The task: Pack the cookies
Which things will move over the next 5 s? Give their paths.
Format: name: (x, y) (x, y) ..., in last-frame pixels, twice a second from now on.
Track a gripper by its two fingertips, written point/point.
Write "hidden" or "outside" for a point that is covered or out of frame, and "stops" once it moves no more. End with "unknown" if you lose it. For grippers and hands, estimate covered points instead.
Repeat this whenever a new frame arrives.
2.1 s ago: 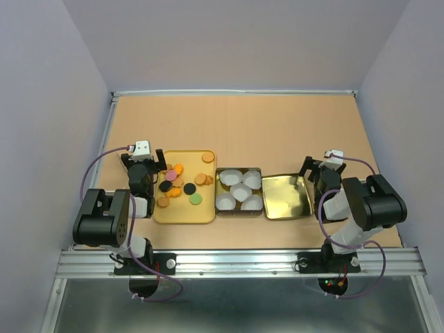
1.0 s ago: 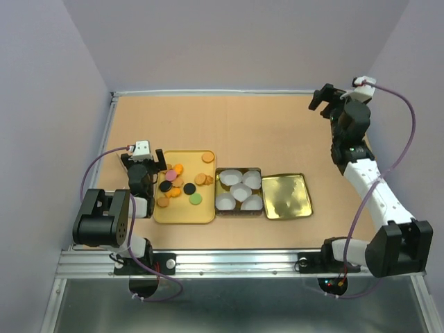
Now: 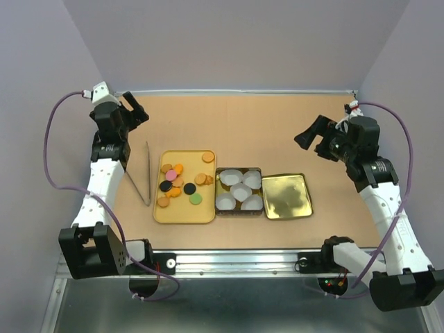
metal tongs: (139, 176) (139, 176) (139, 176) (139, 176) (139, 176) (143, 175) (142, 146) (154, 155) (169, 164) (171, 168) (173, 171)
robot's left gripper: (121, 119)/(141, 108) (130, 183)/(150, 171) (134, 194)/(154, 183) (129, 190)/(149, 183) (134, 190)/(152, 185) (140, 187)/(151, 184) (139, 156)/(146, 154) (152, 163)/(160, 161) (168, 173)/(177, 172) (161, 175)/(172, 173) (165, 177)/(177, 176)
robot's right gripper: (296, 137)/(316, 145) (293, 151)/(313, 157) (292, 158)/(311, 163) (293, 158)/(313, 163) (294, 158)/(315, 163) (295, 158)/(317, 163) (275, 137)/(293, 140) (260, 129)/(274, 135) (264, 144)/(278, 150) (266, 147)/(279, 153) (266, 153)/(280, 159)

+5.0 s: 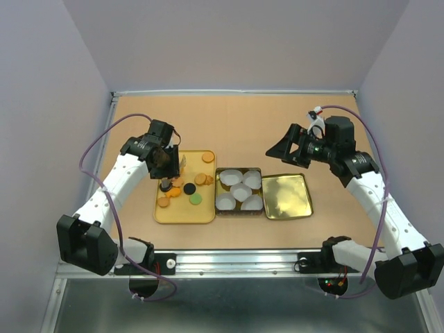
metal tongs: (173, 171) (174, 173) (176, 170) (183, 151) (188, 162) (187, 163) (190, 165) (189, 162) (203, 162) (227, 177) (220, 177)
orange fish-shaped cookie: (178, 169) (179, 169) (182, 169) (196, 156) (196, 156) (196, 156) hidden (196, 151) (214, 153) (241, 167) (231, 166)
robot's left gripper: (165, 177)/(177, 176) (169, 179)/(178, 178) (171, 175)/(179, 175) (182, 156)/(189, 156) (177, 168)/(192, 168) (174, 168)/(189, 170) (182, 170)/(191, 171) (181, 167)/(191, 169) (190, 162)/(200, 163) (218, 182)/(228, 184) (212, 181)/(222, 183)
robot's right gripper: (266, 153)/(281, 159) (268, 155)/(282, 161) (269, 156)/(284, 161) (269, 156)/(284, 162) (269, 156)/(284, 162) (269, 157)/(285, 163) (270, 159)/(286, 164) (270, 160)/(287, 166) (270, 160)/(286, 166) (271, 160)/(287, 165) (272, 164)/(289, 169)

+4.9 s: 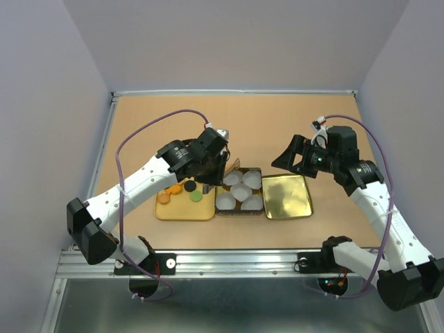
metal tongs: (221, 176) (220, 179) (221, 179) (216, 163) (195, 174) (194, 180) (193, 182) (194, 171) (198, 180) (194, 187) (194, 188)
orange fish-shaped cookie: (232, 166) (230, 165) (231, 181) stops
robot's left gripper: (212, 180)/(222, 182) (211, 185)/(221, 187) (209, 184)/(223, 187) (203, 168)/(219, 170) (180, 183)/(195, 184) (183, 185)/(196, 186) (187, 188)/(196, 189) (189, 176)/(198, 176) (189, 186)/(201, 185) (184, 193)/(197, 192) (186, 195)/(196, 194)
robot's right gripper: (272, 164)/(288, 169) (273, 165)/(289, 171) (273, 166)/(290, 172) (274, 166)/(291, 172) (273, 170)/(290, 177) (268, 159)/(285, 171) (268, 152)/(284, 165) (271, 148)/(285, 160) (279, 167)/(293, 176) (282, 175)/(296, 184) (282, 176)/(297, 186)

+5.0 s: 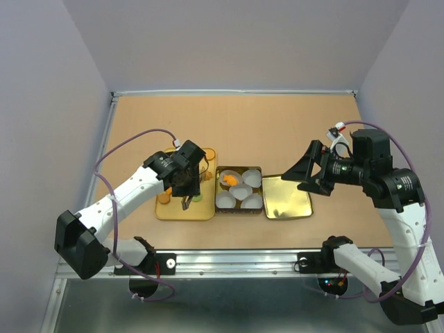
metal tongs: (194, 188) (193, 186) (208, 168) (246, 187) (245, 185) (248, 182) (224, 185) (199, 194) (202, 187) (208, 186) (210, 181)
round tan cookie: (201, 177) (201, 176) (221, 153) (259, 176) hidden hidden (255, 179) stops
robot's left gripper: (186, 195)/(196, 194) (186, 191)/(196, 190) (204, 176)/(213, 176) (237, 194)/(247, 195) (238, 190)/(248, 192) (237, 185)/(253, 187) (207, 195)/(224, 194) (187, 202)/(202, 197) (193, 194)/(204, 191) (199, 191)/(211, 190) (202, 187)/(216, 186)
robot's right gripper: (282, 176)/(297, 186) (283, 178)/(298, 187) (284, 177)/(300, 186) (287, 182)/(304, 189) (287, 183)/(305, 190) (287, 184)/(305, 191) (288, 187)/(307, 192) stops

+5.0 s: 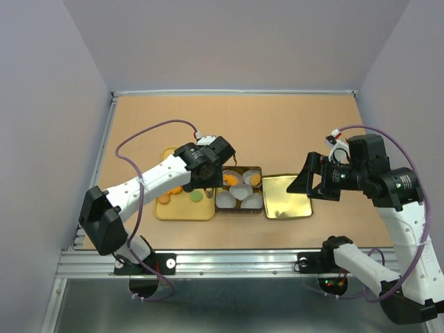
metal tongs: (210, 181) (210, 184) (210, 180) (210, 172) (210, 169) (232, 181) (234, 193) (232, 200) (232, 194) (201, 186) (202, 179)
swirl butter cookie: hidden hidden hidden hidden hidden (247, 171) hidden hidden hidden (237, 194) (237, 194)
robot's left gripper: (202, 186)/(215, 186) (203, 189)/(215, 189) (203, 189)/(212, 189) (205, 178)/(215, 178) (202, 175)/(211, 175) (223, 187)/(232, 188) (228, 203)/(237, 205) (223, 203)/(236, 206) (224, 199)/(238, 201) (194, 193)/(207, 190) (188, 190)/(203, 186)

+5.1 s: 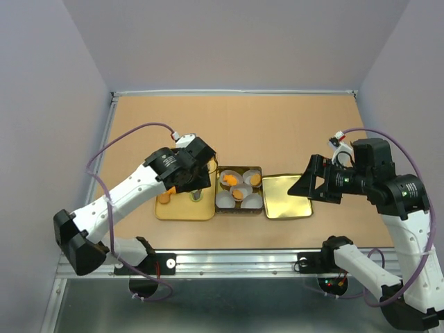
metal tongs: (203, 178) (205, 173) (210, 169) (209, 165) (211, 159) (244, 201) (249, 214) (244, 211) (248, 210) (235, 205) (198, 193)
round tan cookie: hidden hidden hidden hidden hidden (258, 190) hidden hidden hidden (255, 203) (255, 203)
robot's left gripper: (190, 187)/(205, 185) (192, 180)/(207, 180) (201, 173)/(214, 174) (203, 170)/(213, 171) (203, 165)/(214, 165) (235, 204)/(245, 207) (242, 215)/(252, 219) (236, 212)/(246, 215) (235, 213)/(251, 217) (225, 210)/(239, 212) (191, 202)/(203, 198)
robot's right gripper: (289, 191)/(307, 196) (287, 187)/(306, 192) (284, 179)/(304, 184) (282, 180)/(303, 184) (282, 183)/(302, 186) (285, 187)/(304, 189) (288, 194)/(307, 197) (289, 195)/(308, 198) (289, 196)/(308, 199) stops

